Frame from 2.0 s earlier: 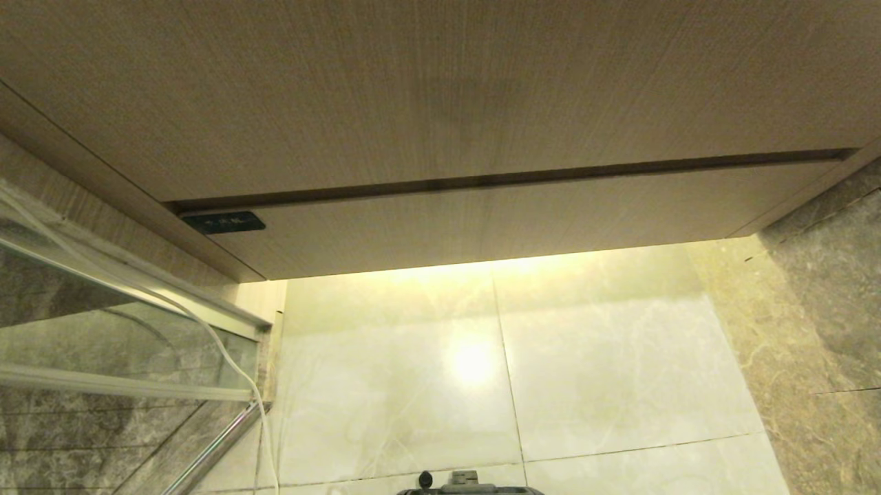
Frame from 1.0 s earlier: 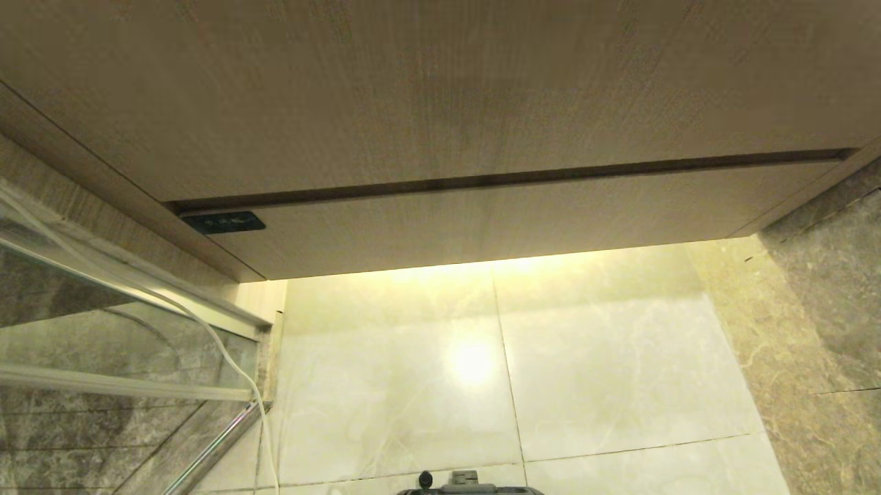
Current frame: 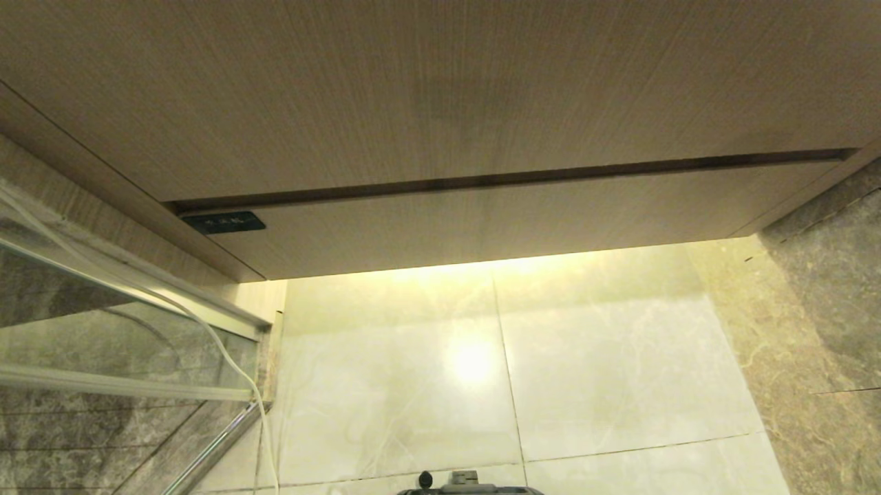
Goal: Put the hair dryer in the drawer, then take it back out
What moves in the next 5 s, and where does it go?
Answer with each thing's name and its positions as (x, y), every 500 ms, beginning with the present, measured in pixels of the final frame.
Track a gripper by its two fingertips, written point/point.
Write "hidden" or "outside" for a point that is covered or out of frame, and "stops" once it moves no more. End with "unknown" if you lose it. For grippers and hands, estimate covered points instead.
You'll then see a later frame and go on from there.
robot's right gripper: outside outside (784, 379)/(792, 347) (688, 305)/(704, 237) (645, 291)/(655, 215) (627, 270)/(639, 196) (617, 236)/(634, 166) (610, 235)/(626, 167) (597, 233)/(612, 167) (592, 243)/(606, 179) (590, 254)/(603, 193)

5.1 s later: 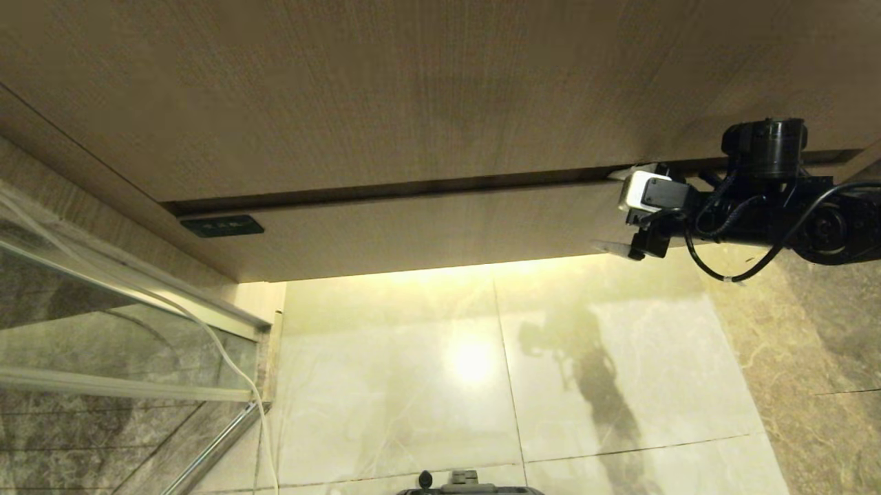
wooden drawer: (504, 210) (507, 235) (510, 259) (516, 290) (525, 328) (530, 344) (530, 344) (528, 347) (524, 353) (519, 362) (516, 365)
white hair dryer: hidden hidden hidden hidden hidden hidden hidden hidden hidden (851, 0) (827, 20)
robot's right gripper: (591, 258)/(604, 197) (604, 284)/(613, 224) (619, 314)/(626, 252) (678, 378)/(687, 307) (758, 379)/(795, 324) (861, 365)/(864, 364) outside outside outside outside outside

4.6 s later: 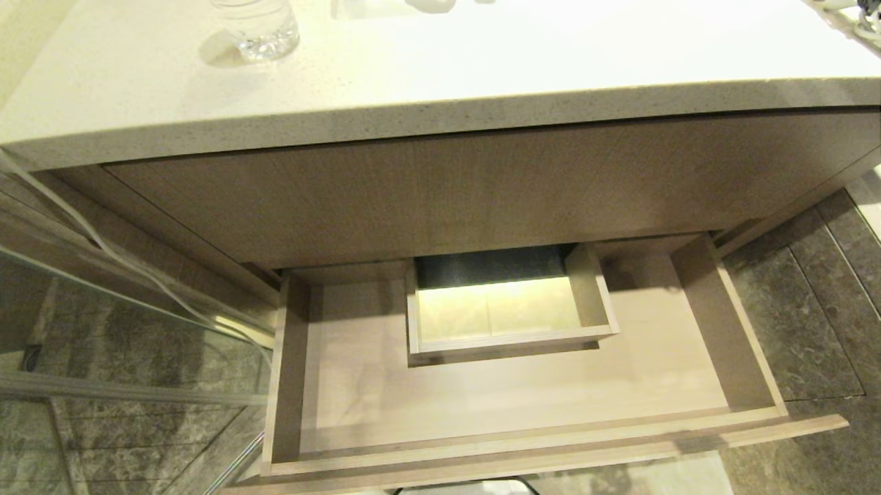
wooden drawer: (519, 363) (516, 366) (512, 369) (510, 377) (511, 403) (513, 430) (517, 468) (520, 488) stops
white hair dryer: (851, 0) (822, 26) (793, 51) (774, 78) (797, 110) (819, 142) (845, 180) (855, 199) stops
robot's right gripper: outside outside outside outside outside outside outside outside outside (863, 214)/outside (830, 214)/outside

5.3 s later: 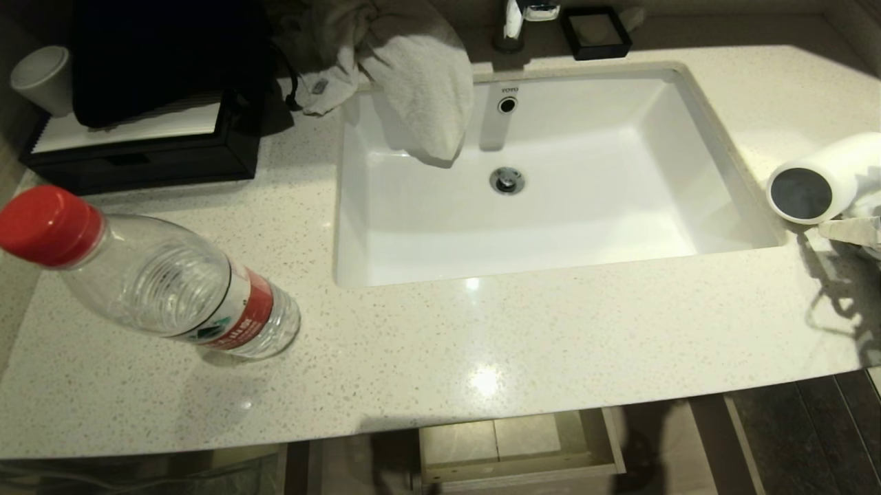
wooden drawer: (520, 488) (520, 488) (520, 488) (520, 488) (522, 489) (523, 489) (521, 476) (519, 455) (516, 426) (514, 395) (511, 369)
white hair dryer: (855, 201) (857, 197) (860, 194) (870, 195) (875, 197) (879, 199) (880, 201) (880, 202) (880, 206) (880, 215) (880, 224)
robot's right gripper: (809, 219)/outside (792, 220)/(872, 214) (815, 207)/(850, 203) (842, 215)/(878, 208) outside outside outside outside outside outside outside

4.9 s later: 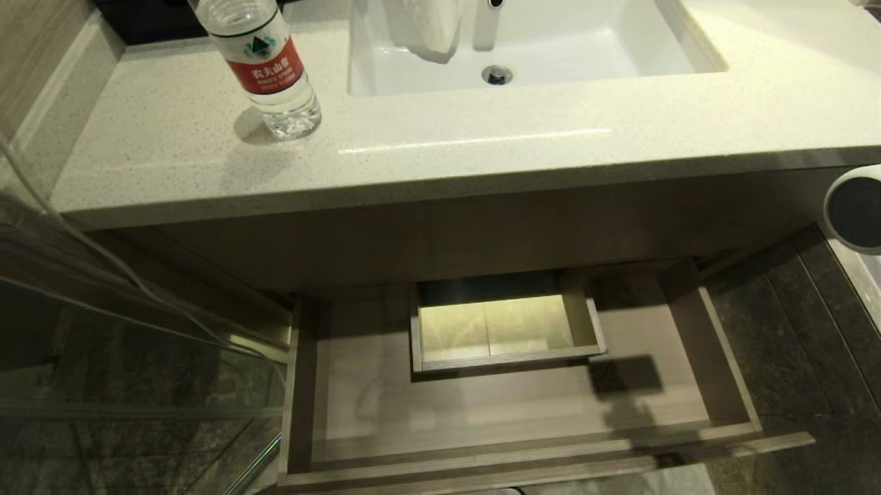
wooden drawer: (512, 377) (508, 347) (513, 340) (519, 334) (524, 335) (526, 338) stops
white hair dryer: (880, 221) (880, 230) (880, 236) (880, 241) (879, 252) (851, 262) (800, 270) (724, 275) (694, 274) (686, 274) (686, 274)
robot's right gripper: outside outside outside outside outside (855, 267)/outside (752, 270)/(784, 269) (683, 264)/(706, 264) (666, 255)/(691, 252) (670, 247)/(713, 243) (754, 262)/(783, 260)

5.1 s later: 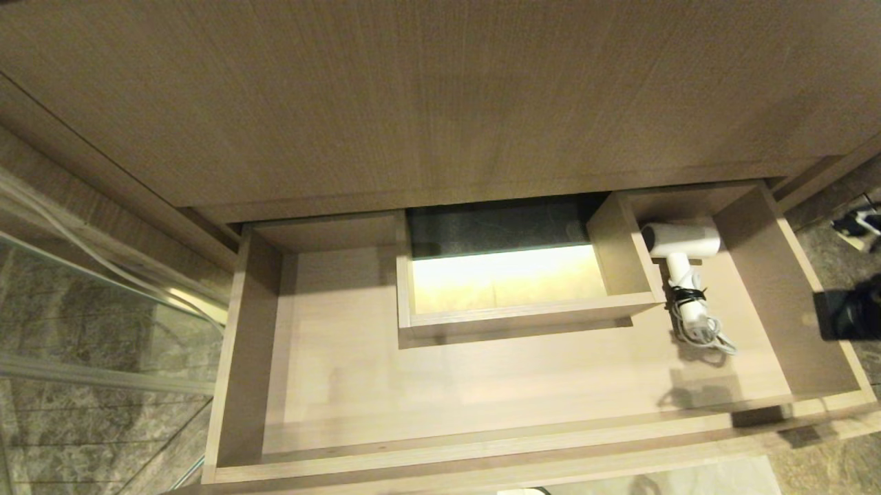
wooden drawer: (527, 342) (527, 342) (527, 342) (524, 330) (511, 269) (503, 222) (501, 211) stops
white hair dryer: (686, 274) (686, 274) (686, 274) (681, 264) (658, 214) (639, 173) hidden hidden hidden hidden hidden
robot's right gripper: (798, 307)/(800, 307) outside (853, 476)/(856, 476) (815, 445)/(817, 444) (776, 319)/(778, 319) (775, 276)/(778, 276) (784, 369)/(786, 369) (691, 374)/(692, 372) (672, 356)/(672, 353) (654, 316)/(654, 313) (616, 303)/(624, 271)

